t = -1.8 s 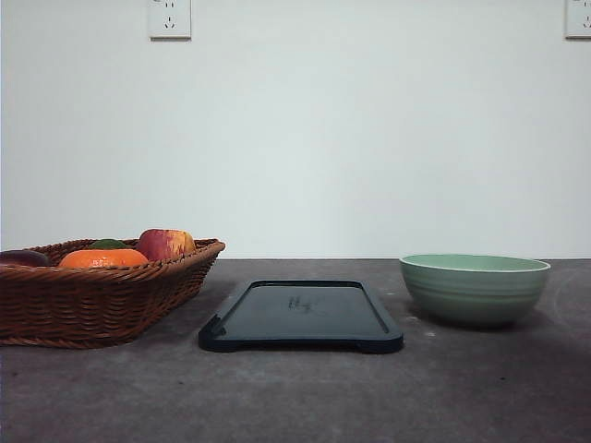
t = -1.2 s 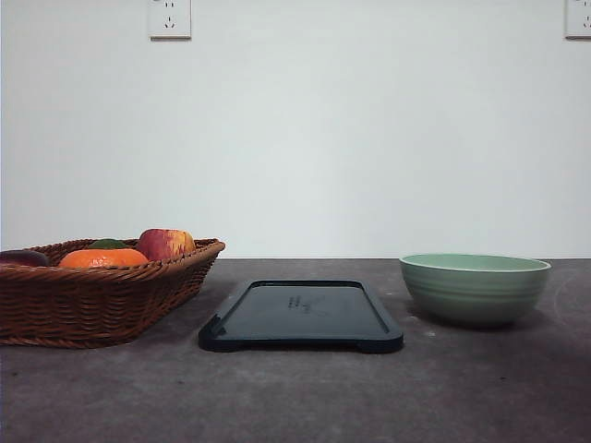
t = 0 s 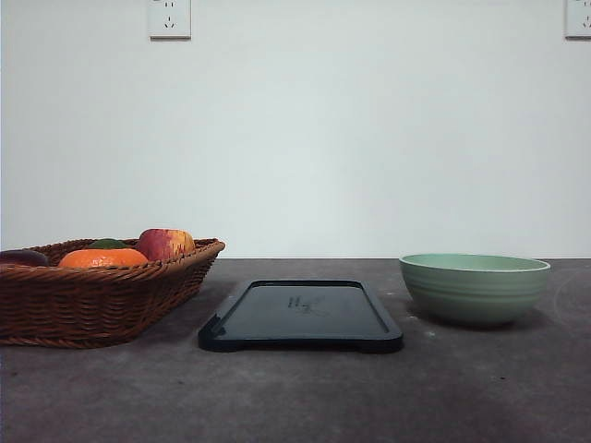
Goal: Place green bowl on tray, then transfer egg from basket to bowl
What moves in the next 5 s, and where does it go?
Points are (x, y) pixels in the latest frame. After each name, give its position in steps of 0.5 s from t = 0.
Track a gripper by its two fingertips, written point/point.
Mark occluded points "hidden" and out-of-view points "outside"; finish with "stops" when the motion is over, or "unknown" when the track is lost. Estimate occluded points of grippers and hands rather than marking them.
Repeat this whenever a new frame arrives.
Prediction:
green bowl: (475, 289) (475, 289) (475, 289) (475, 289) (475, 289) (475, 289) (475, 289) (481, 289) (431, 231) (355, 198) (303, 238)
robot's left gripper: outside outside outside (2, 79)/(32, 63) (10, 71)/(40, 55) stops
robot's right gripper: outside (560, 79)/(560, 80) (554, 154)/(577, 164) (565, 160)/outside (540, 198)/(582, 209) (506, 242)/(536, 250) (515, 270)/(531, 274) (529, 298)/(529, 298) (504, 231)/(504, 231) (391, 203)/(391, 203) (348, 257)/(348, 257)

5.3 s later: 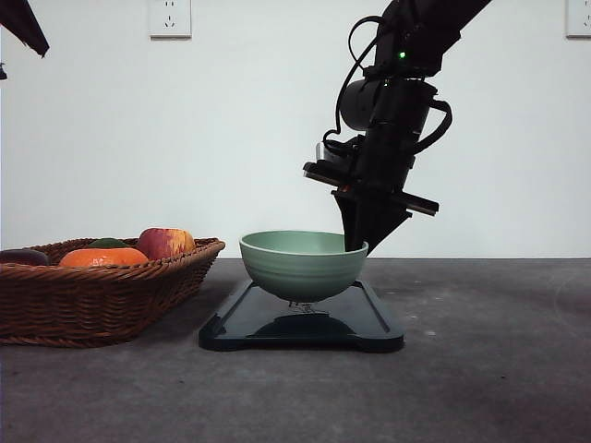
green bowl: (303, 265) (300, 278) stops
robot's left gripper: (12, 69)/(42, 53) (12, 70)/(42, 53) (11, 70)/(42, 53) (11, 70)/(42, 53) (12, 102)/(48, 82) (52, 150)/(90, 139) (102, 220)/(138, 213) (105, 263)/(140, 259) (102, 290)/(137, 287) (113, 289)/(132, 288) (110, 278)/(130, 276)
robot's right gripper: (346, 270)/(346, 270) (334, 275)/(355, 280) (331, 151)/(351, 158) (402, 158)/(424, 166) (471, 128)/(495, 137) (465, 119)/(489, 127) stops

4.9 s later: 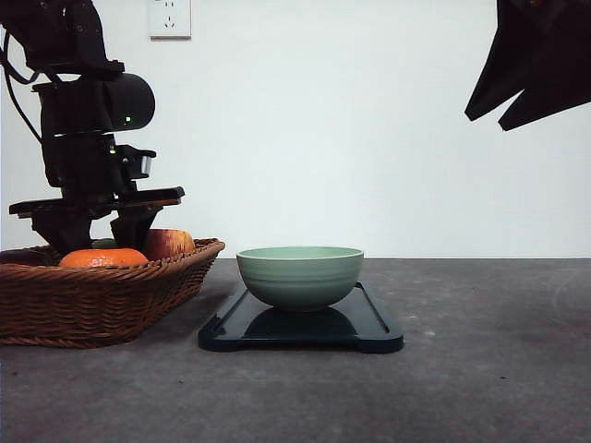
brown egg: hidden (117, 169) (192, 129) (264, 140) (287, 208) (302, 244) (295, 259) hidden hidden hidden hidden
robot's left gripper: (110, 288)/(130, 287) (123, 174)/(142, 170) (205, 129)/(223, 120) (274, 151)/(295, 140) (286, 223)/(307, 216) (303, 254)/(325, 250) (298, 268)/(320, 267) (296, 284)/(319, 283) (290, 286)/(323, 284) (272, 160)/(305, 150) (195, 118)/(230, 105)
robot's right gripper: (465, 118)/(489, 126) (465, 118)/(489, 126) (465, 118)/(489, 126) (465, 118)/(489, 126) (466, 119)/(489, 128) (470, 126)/(494, 135) (471, 127)/(495, 135) (472, 129)/(496, 137) (475, 132)/(499, 140) (479, 137)/(503, 145) (479, 137)/(503, 145)

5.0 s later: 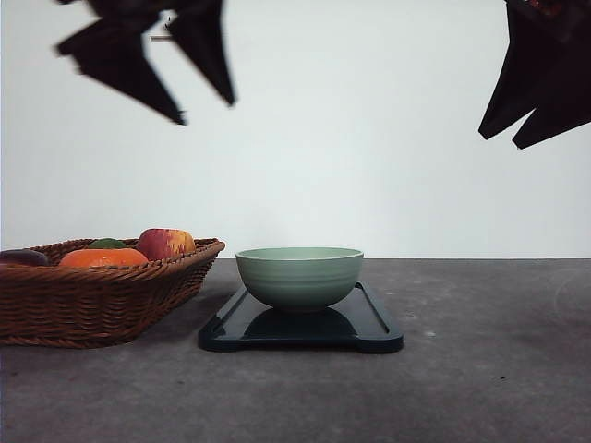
robot's left gripper: (195, 118)/(230, 105) (66, 120)/(103, 106) (68, 118)/(68, 118) (64, 117)/(64, 117) outside outside stops
robot's right gripper: (479, 137)/(503, 145) (479, 137)/(503, 146) (491, 148)/(493, 148) (490, 148)/(492, 149) (489, 147)/(491, 148) (489, 147)/(491, 148) (489, 147)/(491, 148) (561, 128)/(562, 128) outside outside outside

